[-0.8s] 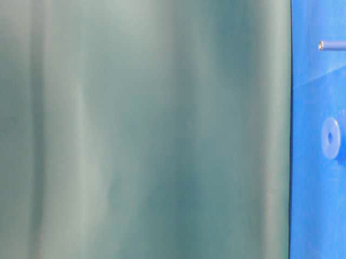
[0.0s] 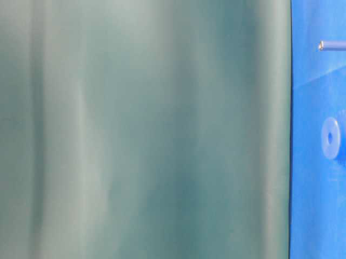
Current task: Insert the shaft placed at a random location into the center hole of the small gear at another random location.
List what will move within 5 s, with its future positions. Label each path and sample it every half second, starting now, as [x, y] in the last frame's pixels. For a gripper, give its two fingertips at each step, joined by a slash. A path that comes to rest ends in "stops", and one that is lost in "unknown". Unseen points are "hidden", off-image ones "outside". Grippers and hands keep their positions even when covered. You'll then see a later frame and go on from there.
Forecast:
light blue shaft with brass tip: [337, 46] [337, 46] [337, 46] [337, 46] [337, 46] [325, 51] [310, 58] [299, 73] [300, 121] [311, 138] [322, 139]
black robot gripper: outside [248, 28]/[234, 34] [316, 44]/[296, 42] [322, 47]/[308, 46] [328, 51]/[320, 51] [314, 57]/[309, 57] [296, 64]/[291, 64] [282, 79]/[278, 79] [284, 128]/[280, 128] [295, 146]/[292, 145] [306, 146]/[302, 145]

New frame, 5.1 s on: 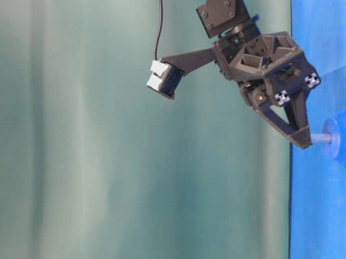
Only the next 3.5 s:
light blue shaft with brass tip: [323, 139] [338, 136] stops
black robot gripper: [307, 146]/[304, 145] [323, 144]/[320, 143] [331, 145]/[317, 139] [317, 133]/[300, 126] [288, 111]/[273, 106] [259, 89]/[247, 86] [240, 66]/[230, 66] [228, 41]/[219, 45]

